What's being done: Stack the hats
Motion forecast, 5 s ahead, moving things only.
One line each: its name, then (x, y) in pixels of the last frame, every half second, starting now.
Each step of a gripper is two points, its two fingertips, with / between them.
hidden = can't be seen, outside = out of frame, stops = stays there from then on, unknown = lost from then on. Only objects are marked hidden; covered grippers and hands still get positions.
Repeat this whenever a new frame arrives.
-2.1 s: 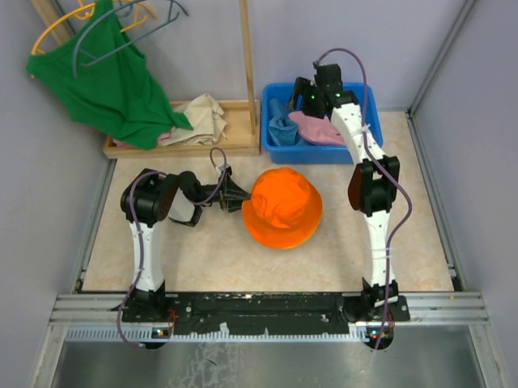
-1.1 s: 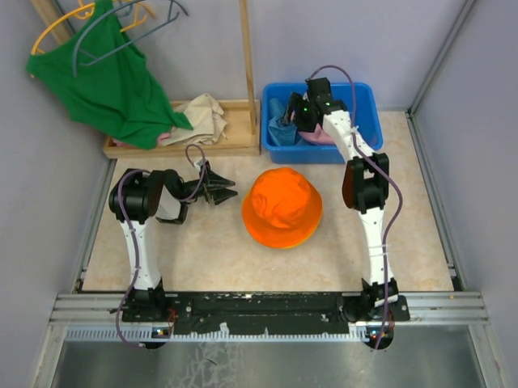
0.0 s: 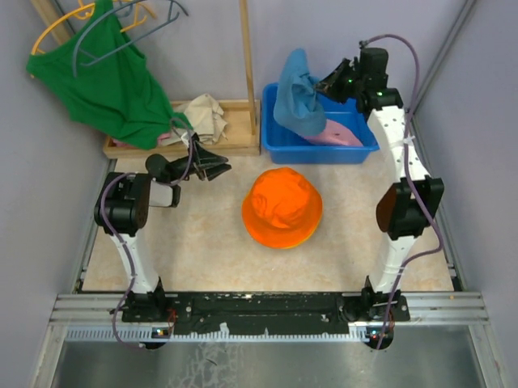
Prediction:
blue bucket hat: (298, 97) (294, 98) (297, 112) (291, 132) (291, 138) (288, 162) (283, 182) (280, 189) (282, 194) stops
robot's left gripper: (230, 165)/(227, 159) (230, 125)/(225, 119) (246, 141)/(240, 133) (258, 151)/(250, 142) (265, 153)/(260, 147) (257, 164)/(257, 164) (252, 190)/(252, 190) (248, 203)/(248, 203) (249, 210)/(249, 210) stops
robot's right gripper: (313, 88)/(313, 89) (305, 78)/(305, 78) (310, 87)/(310, 88) (302, 108)/(302, 108) (300, 115)/(300, 115) (305, 135)/(305, 136) (295, 164)/(295, 164) (290, 168)/(301, 173) (331, 157)/(348, 167) (326, 180)/(330, 190) (318, 189)/(320, 199)

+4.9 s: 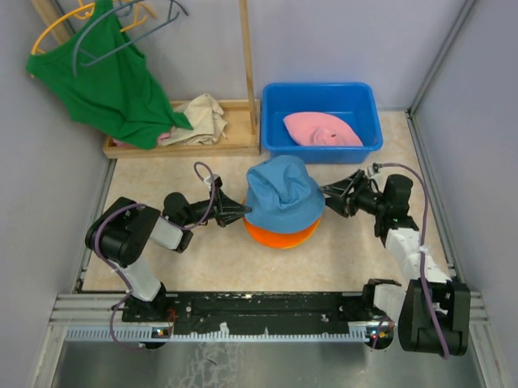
blue bucket hat: (283, 196) (283, 201) (283, 207) stops
pink bucket hat: (322, 131) (322, 131) (322, 131) (322, 131) (322, 131) (322, 131) (322, 131) (322, 131) (316, 130) (313, 123) (320, 111)
robot's left gripper: (252, 210)/(252, 210) (252, 212)/(252, 212) (252, 224)/(252, 224) (249, 225)/(249, 225) (246, 217)/(246, 215) (241, 220)/(241, 217) (233, 201)/(232, 196) (233, 178)/(233, 174) (233, 178)/(233, 175) (232, 163)/(233, 160) (231, 152)/(232, 149)
robot's right gripper: (320, 188)/(322, 198) (315, 197)/(315, 197) (317, 211)/(317, 211) (316, 212)/(316, 213) (319, 207)/(321, 210) (327, 167)/(336, 177) (318, 112)/(339, 122) (313, 124)/(335, 131) (311, 135)/(326, 140) (319, 130)/(319, 130) (333, 88)/(338, 101)

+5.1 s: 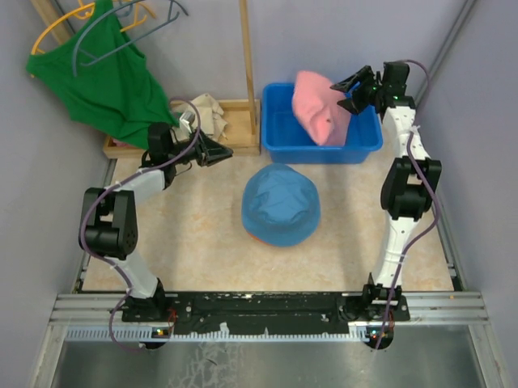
pink bucket hat: (321, 109) (306, 128) (306, 128) (305, 128) (312, 120) (333, 102) (313, 94) (310, 99) (304, 94) (296, 103) (299, 103)
robot's left gripper: (231, 154)/(232, 151) (231, 160)/(232, 157) (230, 161)/(231, 158) (226, 161)/(226, 158) (222, 160)/(222, 157) (221, 145)/(221, 142) (229, 138)/(229, 135) (237, 129)/(233, 123) (263, 129)/(255, 121) (272, 127)/(263, 122) (280, 132)/(271, 126)
robot's right gripper: (330, 89)/(337, 103) (295, 96)/(311, 102) (291, 132)/(311, 136) (289, 147)/(310, 149) (303, 145)/(303, 145) (328, 100)/(328, 100) (317, 93)/(317, 94) (315, 72)/(315, 73) (315, 66)/(314, 66) (300, 72)/(300, 72) (304, 70)/(304, 71)

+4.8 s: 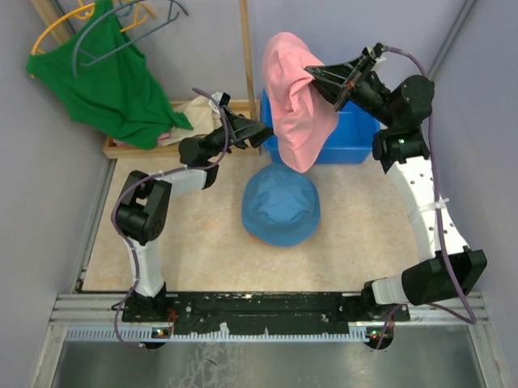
pink bucket hat: (299, 101) (299, 107) (293, 121) (293, 138) (294, 156) (285, 184) (280, 197) (280, 204) (279, 202) stops
robot's left gripper: (276, 130)/(267, 124) (285, 133)/(276, 126) (279, 141)/(276, 138) (271, 147)/(271, 147) (256, 172)/(256, 172) (238, 191)/(238, 191) (234, 213)/(234, 213) (238, 218)/(238, 218) (237, 212)/(237, 212) (233, 207)/(233, 207) (234, 200)/(234, 200)
robot's right gripper: (304, 69)/(304, 69) (303, 75)/(303, 75) (304, 91)/(304, 92) (318, 94)/(318, 94) (317, 123)/(317, 123) (310, 157)/(310, 157) (303, 173)/(303, 173) (316, 161)/(330, 172) (326, 188)/(335, 199) (325, 179)/(328, 187) (323, 173)/(320, 182)

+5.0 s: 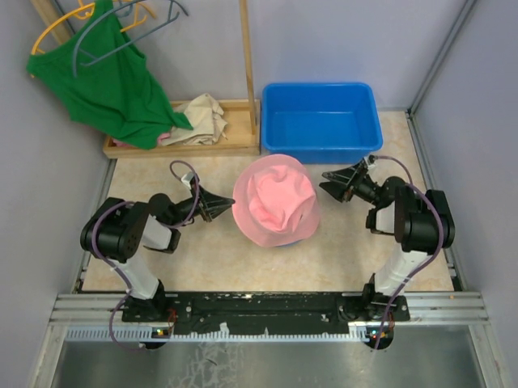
robot's left gripper: (234, 200)/(234, 200) (235, 196)/(235, 196) (236, 197)/(236, 197) (236, 197)/(236, 197) (238, 202)/(238, 202) (238, 208)/(238, 208) (239, 211)/(239, 211) (240, 203)/(240, 203) (232, 196)/(231, 193) (222, 170)/(222, 167) (185, 167)/(201, 160)
robot's right gripper: (323, 173)/(320, 182) (313, 175)/(311, 182) (308, 176)/(307, 181) (308, 182)/(308, 183) (312, 181)/(312, 181) (313, 190)/(313, 191) (316, 192)/(316, 193) (319, 197)/(320, 197) (320, 192)/(325, 197) (328, 181)/(337, 186) (336, 175)/(358, 186)

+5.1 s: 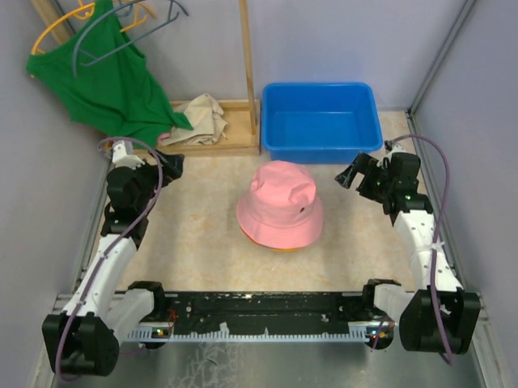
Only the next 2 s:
robot's left gripper: (162, 165)/(181, 155) (152, 195)/(177, 191) (159, 197)/(184, 197) (156, 189)/(181, 187) (155, 186)/(180, 184)
robot's right gripper: (337, 177)/(360, 188) (336, 172)/(359, 181) (346, 173)/(372, 180) (348, 200)/(374, 204) (352, 187)/(379, 191)

